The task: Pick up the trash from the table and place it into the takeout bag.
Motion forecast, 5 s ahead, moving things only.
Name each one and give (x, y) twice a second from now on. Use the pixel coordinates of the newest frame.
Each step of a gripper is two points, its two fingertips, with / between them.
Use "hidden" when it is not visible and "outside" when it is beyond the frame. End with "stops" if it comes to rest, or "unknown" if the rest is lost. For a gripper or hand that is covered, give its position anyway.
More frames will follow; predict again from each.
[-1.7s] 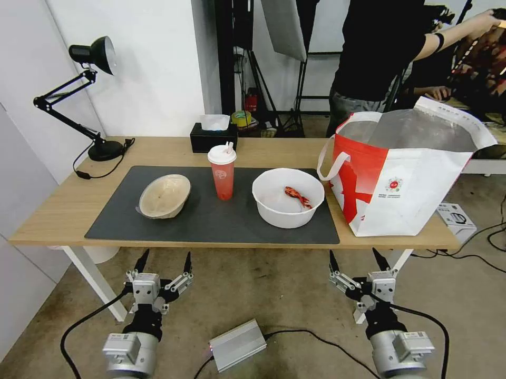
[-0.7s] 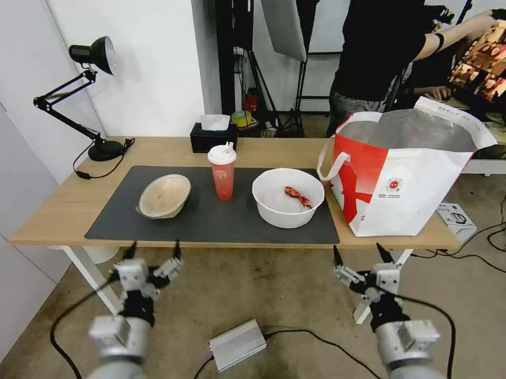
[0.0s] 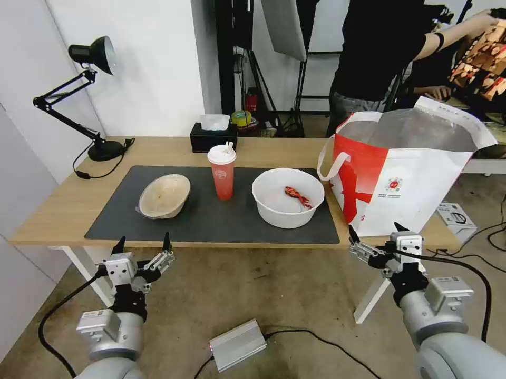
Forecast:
robot's left gripper: (123, 240)/(168, 234) (128, 245)/(173, 242) (132, 251)/(177, 252) (130, 252)/(175, 253) (126, 252)/(172, 251) (125, 253)/(170, 251) (124, 252)/(170, 251) (122, 253)/(167, 250) stops
robot's right gripper: (396, 225)/(351, 227) (389, 216)/(344, 221) (380, 203)/(335, 211) (360, 176)/(317, 194) (315, 167)/(286, 195) (308, 171)/(286, 201) (311, 167)/(290, 194) (289, 170)/(269, 196) (281, 178)/(261, 202) (283, 187)/(263, 209) (283, 190)/(263, 211)

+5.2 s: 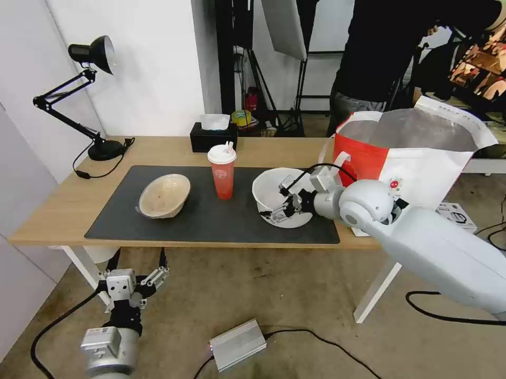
robot's right gripper: (281, 192)/(261, 214) (279, 193)/(259, 214) (283, 193)/(262, 214) (284, 193)/(264, 214) (283, 194)/(262, 214) (281, 194)/(260, 214) (273, 199)/(260, 211) (266, 203)/(265, 204) (264, 207)/(264, 207) (267, 207)/(267, 207) (267, 204)/(267, 204)

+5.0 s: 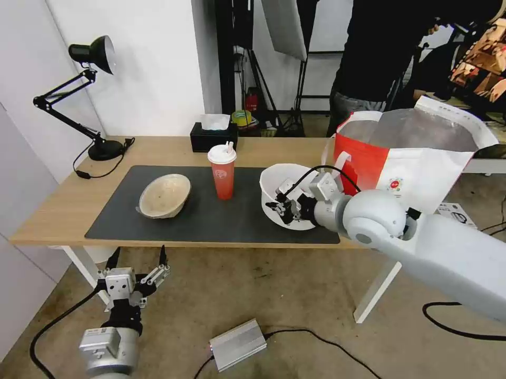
white plastic bowl: (297, 196) (285, 191) (276, 188) (282, 166) (291, 143) (316, 110) (346, 91) (369, 95) (385, 107) (400, 118) (402, 123)
robot's right gripper: (267, 204)/(267, 204) (254, 205)/(254, 205) (244, 202)/(244, 202) (250, 183)/(250, 183) (256, 160)/(255, 160) (282, 118)/(282, 119) (312, 99)/(311, 99) (334, 101)/(334, 102) (353, 113)/(353, 113) (367, 123)/(367, 123) (370, 128)/(370, 128)

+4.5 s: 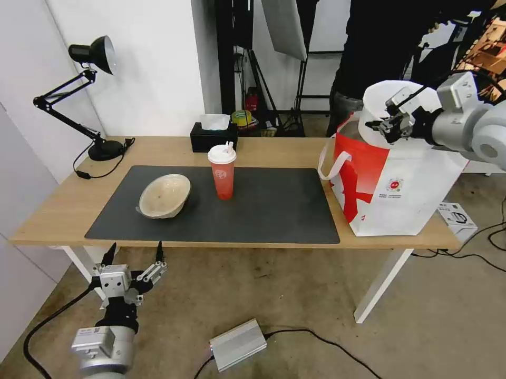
white plastic bowl: (400, 118) (402, 123) (404, 128) hidden hidden hidden hidden hidden hidden hidden hidden
robot's right gripper: (367, 123)/(367, 123) (370, 128)/(370, 128) (372, 136)/(371, 136) (373, 138)/(371, 139) (382, 128)/(363, 144) (390, 114)/(359, 140) (384, 80)/(344, 105) (358, 74)/(314, 99) (407, 75)/(353, 98) (421, 136)/(364, 148) (413, 165)/(360, 173)

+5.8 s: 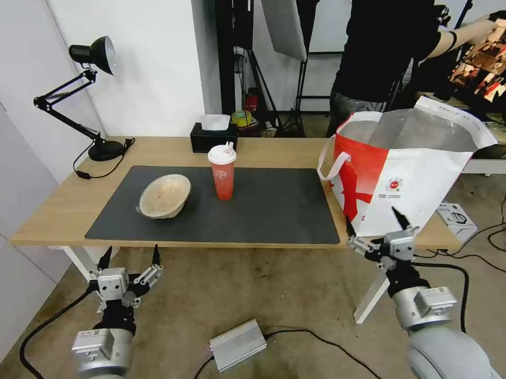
robot's right gripper: (390, 210)/(346, 220) (359, 225)/(324, 243) (367, 226)/(329, 240) (382, 233)/(342, 241) (388, 238)/(348, 244) (393, 242)/(352, 246) (395, 252)/(354, 253) (392, 257)/(352, 257) (361, 236)/(322, 242) (329, 207)/(292, 218) (292, 177)/(261, 192)

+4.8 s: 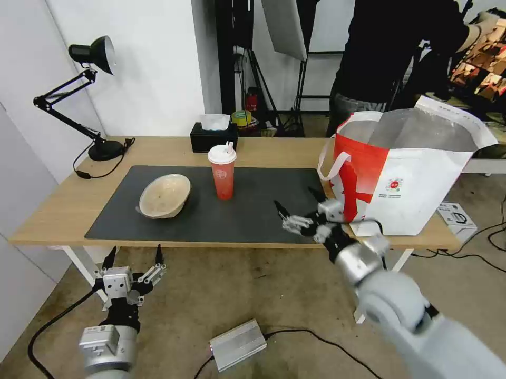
robot's right gripper: (309, 187)/(275, 201) (272, 170)/(243, 186) (249, 169)/(220, 184) (243, 171)/(214, 186) (244, 173)/(217, 188) (247, 172)/(220, 186) (255, 171)/(228, 182) (253, 173)/(226, 183) (250, 174)/(224, 184) (249, 173)/(223, 182) (246, 173)/(220, 183)

